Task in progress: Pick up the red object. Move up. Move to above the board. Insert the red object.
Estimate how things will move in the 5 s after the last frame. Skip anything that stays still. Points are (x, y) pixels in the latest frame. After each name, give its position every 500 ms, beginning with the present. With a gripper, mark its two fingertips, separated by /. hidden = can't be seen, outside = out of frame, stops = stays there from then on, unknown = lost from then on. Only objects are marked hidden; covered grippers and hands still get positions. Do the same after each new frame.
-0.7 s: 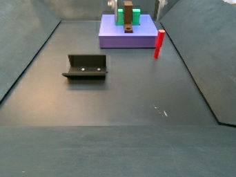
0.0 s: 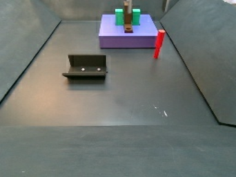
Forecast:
red peg: (159, 44) (159, 44) (159, 44) (159, 44) (159, 44) (159, 44) (159, 44) (159, 43) (158, 42) (161, 30) hidden
gripper: (129, 11)/(161, 11) (139, 10)/(167, 9) (145, 22)/(171, 22) (146, 29)/(171, 30) (146, 36)/(170, 36) (148, 38)/(172, 38) (153, 37)/(164, 37) (153, 38)/(163, 38) (152, 38)/(163, 38) (155, 24)/(166, 25) outside

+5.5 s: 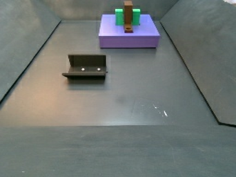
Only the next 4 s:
red peg: hidden hidden hidden hidden (121, 7) (124, 10) (127, 13) (130, 14) (129, 21)
gripper: outside outside outside outside outside (120, 2)/(130, 2) (121, 7)/(131, 7) (124, 8)/(134, 8) (124, 14)/(134, 14)

